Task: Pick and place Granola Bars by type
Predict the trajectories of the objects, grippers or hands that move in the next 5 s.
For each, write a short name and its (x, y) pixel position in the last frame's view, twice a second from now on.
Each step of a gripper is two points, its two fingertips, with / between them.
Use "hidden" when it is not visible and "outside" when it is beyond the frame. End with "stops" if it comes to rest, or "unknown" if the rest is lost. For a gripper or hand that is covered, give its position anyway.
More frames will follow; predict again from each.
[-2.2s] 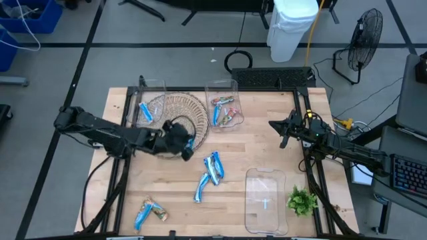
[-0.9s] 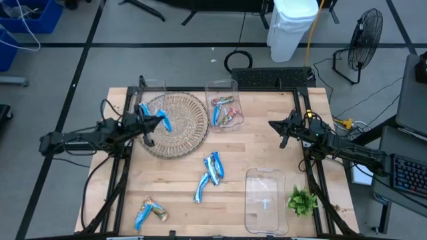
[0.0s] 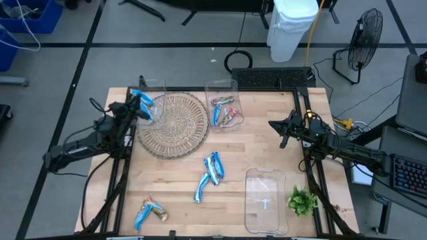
blue granola bar: (143, 97) (133, 88) (137, 79) (141, 90) hidden hidden (155, 112) (156, 112) stops
robot's left gripper: (139, 94)/(140, 94) (129, 85)/(130, 85) (133, 71)/(133, 71) (139, 82)/(139, 83) (146, 101)/(146, 101) (153, 110)/(153, 110) (154, 109)/(154, 109) (154, 108)/(155, 108) (154, 108)/(155, 108) (156, 104)/(160, 105) (162, 94)/(164, 96)

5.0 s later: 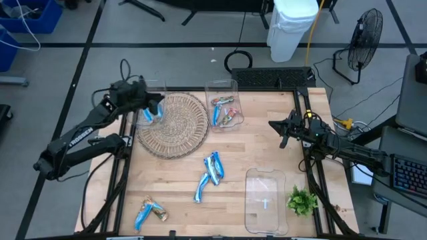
blue granola bar: (143, 216) (143, 216) (143, 216) (143, 216) hidden hidden (155, 206) (165, 191) (175, 175) (179, 171) (182, 169)
robot's left gripper: (162, 94)/(164, 96) (171, 129)/(170, 130) (166, 175)/(166, 175) (156, 214)/(156, 214) (140, 230)/(140, 230) (130, 223)/(130, 223) (137, 213)/(137, 213) (153, 196)/(154, 196) (170, 174)/(171, 174) (171, 167)/(172, 168) (174, 163)/(180, 168)

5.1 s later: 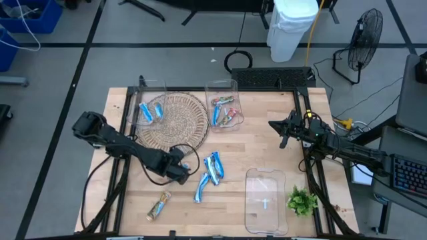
blue granola bar: (182, 169) (182, 169) (182, 170) (182, 170) (183, 154) (180, 140) (176, 147) (173, 159) (172, 148) (163, 117) (149, 103)
robot's left gripper: (174, 164)/(180, 170) (174, 168)/(180, 173) (174, 169)/(180, 174) (176, 171)/(177, 172) (184, 156)/(184, 157) (183, 138)/(183, 138) (182, 136)/(182, 136) (178, 158)/(178, 159) (180, 147)/(179, 147) (166, 111)/(166, 111) (156, 105)/(156, 105)

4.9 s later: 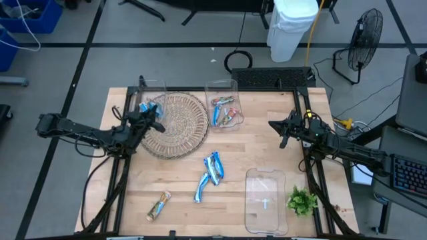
blue granola bar: (151, 106) (137, 92) (140, 91) (143, 91) (145, 90) (148, 98) (151, 106) (153, 113) stops
robot's left gripper: (156, 105)/(156, 105) (140, 87)/(141, 87) (129, 80)/(130, 80) (138, 82)/(138, 82) (148, 92)/(148, 92) (150, 102)/(150, 102) (151, 113)/(152, 113) (155, 113)/(155, 113) (154, 112)/(157, 113) (155, 104)/(159, 105) (169, 101)/(172, 104)

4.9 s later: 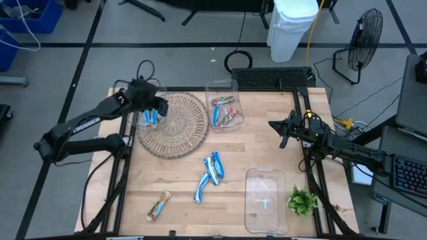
brown and blue granola bar: (159, 206) (159, 206) (159, 206) (159, 206) hidden hidden (170, 169) hidden hidden hidden hidden
robot's left gripper: (164, 99)/(168, 101) (176, 147)/(176, 150) (171, 194)/(172, 197) (163, 212)/(163, 212) (151, 207)/(151, 208) (152, 186)/(152, 186) (167, 169)/(167, 169) (178, 173)/(178, 174) (176, 158)/(178, 165) (173, 159)/(176, 167) (176, 164)/(177, 168)

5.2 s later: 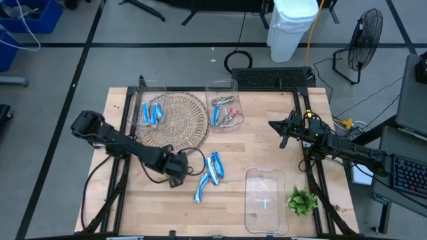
brown and blue granola bar: hidden hidden hidden (185, 139) (170, 123) (155, 102) (149, 97) (139, 87) (142, 106) (144, 109) (144, 110)
robot's left gripper: (179, 166)/(179, 167) (189, 155)/(189, 156) (189, 143)/(189, 143) (187, 137)/(187, 137) (169, 115)/(169, 115) (151, 98)/(151, 98) (145, 90)/(146, 90) (138, 85)/(138, 85) (140, 108)/(141, 108) (142, 110)/(142, 110) (143, 110)/(145, 110)

